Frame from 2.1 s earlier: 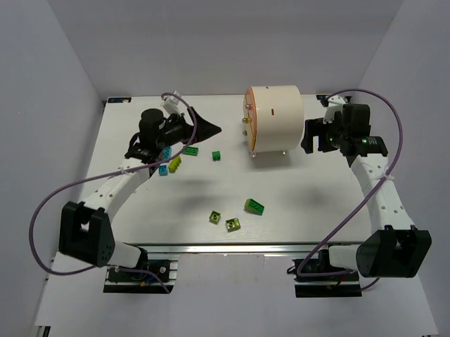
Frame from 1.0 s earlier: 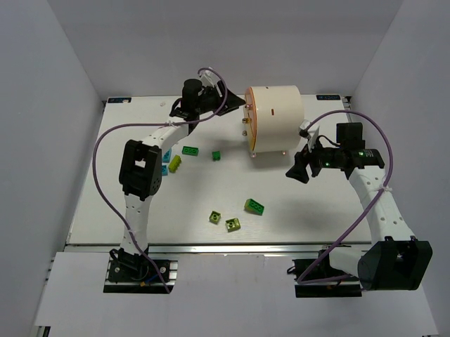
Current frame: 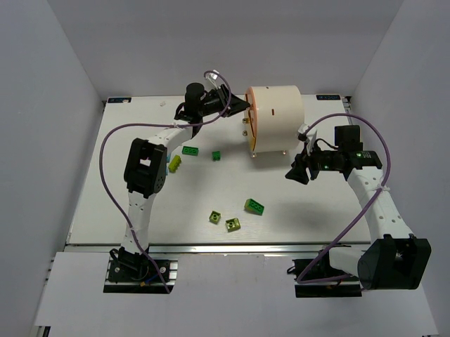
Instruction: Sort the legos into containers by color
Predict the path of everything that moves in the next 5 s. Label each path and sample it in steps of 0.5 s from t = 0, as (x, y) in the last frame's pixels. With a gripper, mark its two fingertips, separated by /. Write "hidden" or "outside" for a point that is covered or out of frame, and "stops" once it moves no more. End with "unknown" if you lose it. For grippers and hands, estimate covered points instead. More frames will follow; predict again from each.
long dark green brick: (256, 206) (256, 206) (256, 206) (256, 206) (256, 206) (256, 206) (254, 205) (244, 194) (227, 174) (227, 170) (228, 167)
small lime brick: (250, 205) (250, 205) (250, 205) (250, 205) (250, 205) (249, 205) (247, 204) (237, 193) (221, 173) (222, 167) (222, 164)
robot's left gripper: (248, 107)/(250, 105) (243, 108)/(245, 106) (224, 108)/(225, 106) (211, 114)/(219, 106) (181, 124)/(186, 121) (171, 156)/(183, 150) (174, 161)/(184, 154) (204, 164)/(211, 160) (218, 156)/(224, 161) (212, 151)/(218, 160) (215, 153)/(220, 161)
robot's right gripper: (285, 175)/(291, 166) (285, 177)/(290, 168) (285, 179)/(291, 169) (278, 195)/(281, 179) (263, 213)/(263, 195) (258, 216)/(260, 198) (254, 208)/(256, 201) (237, 193)/(237, 185) (224, 182)/(224, 177) (225, 174)/(224, 171) (224, 173)/(223, 169)

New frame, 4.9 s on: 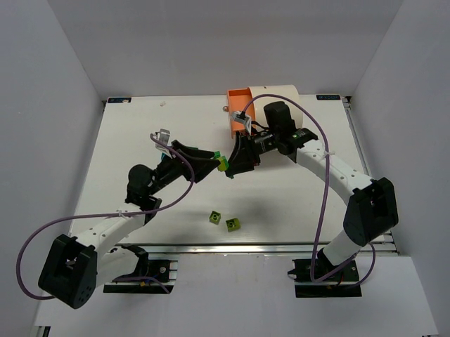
long dark green brick: (228, 167) (228, 166) (228, 165) (230, 153) (235, 125) (240, 98) (241, 101) (242, 106) (243, 110) stops
small lime brick: (222, 164) (222, 163) (222, 162) (219, 164) (212, 171) (206, 177) (203, 180) (201, 182) stops
robot's left gripper: (214, 152)/(219, 160) (216, 155)/(220, 160) (219, 158)/(221, 161) (214, 162)/(216, 164) (210, 168)/(214, 170) (202, 175)/(207, 175) (199, 177)/(205, 176) (195, 179)/(201, 178) (195, 181)/(202, 180) (194, 175)/(204, 173) (212, 140)/(212, 140)
robot's right gripper: (225, 173)/(223, 170) (224, 172)/(223, 169) (223, 171)/(223, 168) (234, 157)/(234, 153) (233, 117)/(236, 112) (236, 103)/(241, 98) (235, 103)/(244, 94) (240, 100)/(240, 100) (246, 133)/(247, 130) (250, 141)/(252, 135) (251, 141)/(251, 141)

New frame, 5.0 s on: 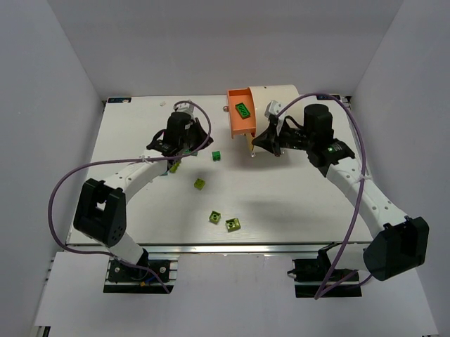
long dark green brick: (190, 151) (190, 151) (190, 151) (190, 151) (190, 151) (190, 149) hidden (240, 99) (246, 111) (252, 124) (252, 124)
robot's left gripper: (212, 140)/(212, 140) (189, 147)/(204, 140) (187, 148)/(201, 138) (184, 153)/(197, 142) (188, 155)/(198, 147) (191, 152)/(196, 148) (208, 101)/(214, 98) (242, 101)/(246, 100) (240, 91)/(247, 89) (222, 95)/(229, 95) (153, 151)/(169, 144)
robot's right gripper: (251, 141)/(251, 141) (226, 137)/(228, 132) (234, 157)/(237, 148) (238, 161)/(241, 151) (239, 161)/(243, 151) (240, 163)/(244, 153) (246, 172)/(250, 163) (249, 174)/(252, 166) (250, 176)/(254, 167) (242, 184)/(244, 168) (222, 180)/(217, 160)

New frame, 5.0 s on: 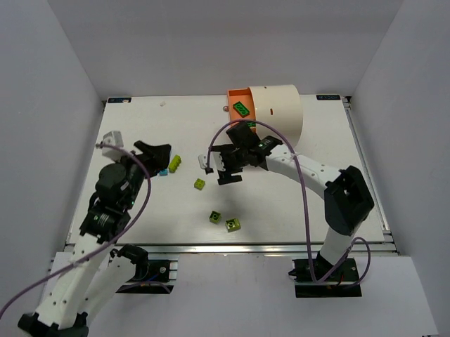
small dark green brick: hidden hidden hidden hidden hidden hidden (200, 137) (213, 121) (233, 107) (237, 115) (236, 118)
robot's left gripper: (153, 151)/(169, 144) (130, 184)/(143, 173) (130, 189)/(143, 177) (133, 188)/(147, 176) (133, 189)/(148, 177) (137, 188)/(151, 177) (142, 186)/(155, 175) (156, 180)/(170, 170) (162, 179)/(176, 171) stops
robot's right gripper: (222, 180)/(217, 160) (213, 172)/(205, 156) (219, 163)/(210, 148) (220, 160)/(211, 149) (218, 160)/(212, 154) (218, 169)/(213, 161) (204, 153)/(200, 142) (226, 103)/(230, 91) (239, 104)/(244, 95) (237, 103)/(243, 92) (230, 103)/(230, 103)

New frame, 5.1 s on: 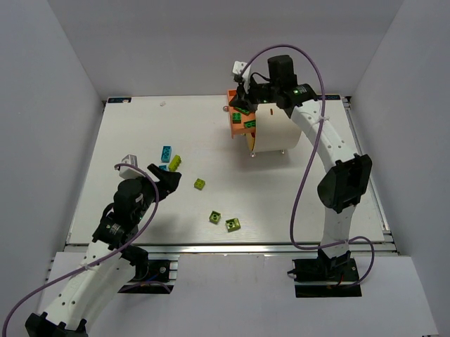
cream cylindrical drawer cabinet: (272, 119) (272, 119) (273, 119) (273, 119) (273, 119) (273, 119) (273, 119) (273, 119) (271, 119) (265, 120) (255, 121)
robot's left gripper: (165, 181)/(179, 173) (165, 181)/(179, 173) (165, 181)/(179, 172) (171, 177)/(185, 169) (194, 167)/(205, 160) (223, 139)/(226, 136) (238, 126)/(241, 121) (241, 125)/(244, 119) (244, 122)/(246, 119) (235, 127)/(236, 124) (222, 126)/(222, 123)
robot's right gripper: (229, 104)/(229, 104) (222, 114)/(222, 114) (233, 112)/(233, 112) (245, 112)/(245, 112) (244, 115)/(244, 114) (237, 119)/(237, 119) (252, 121)/(252, 121) (260, 117)/(260, 117) (262, 117)/(262, 117) (260, 124)/(262, 121) (258, 143)/(260, 135)

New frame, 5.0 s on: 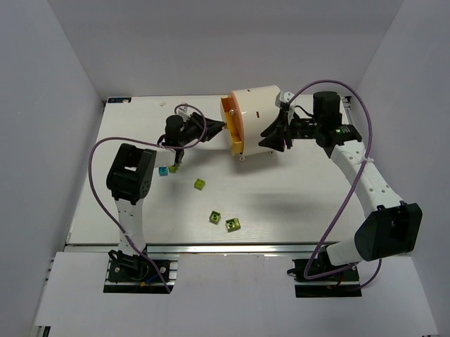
chunky lime brick: (233, 225) (233, 225) (233, 225) (233, 225) (233, 225) (233, 225) (233, 225) (233, 225) (233, 225) (233, 225) (222, 163)
robot's left gripper: (222, 126)/(223, 123) (218, 128)/(218, 125) (218, 129)/(219, 126) (218, 130)/(219, 127) (214, 130)/(215, 126) (213, 130)/(215, 124) (192, 130)/(192, 130) (169, 157)/(183, 152) (159, 180)/(172, 173) (161, 191)/(172, 186) (176, 192)/(185, 189)
robot's right gripper: (258, 143)/(260, 135) (249, 148)/(249, 147) (234, 127)/(234, 127) (236, 118)/(236, 118) (238, 117)/(238, 117) (226, 145)/(227, 132) (236, 177)/(233, 170) (247, 229)/(238, 212) (236, 230)/(231, 213) (233, 228)/(231, 220) (221, 172)/(222, 163)

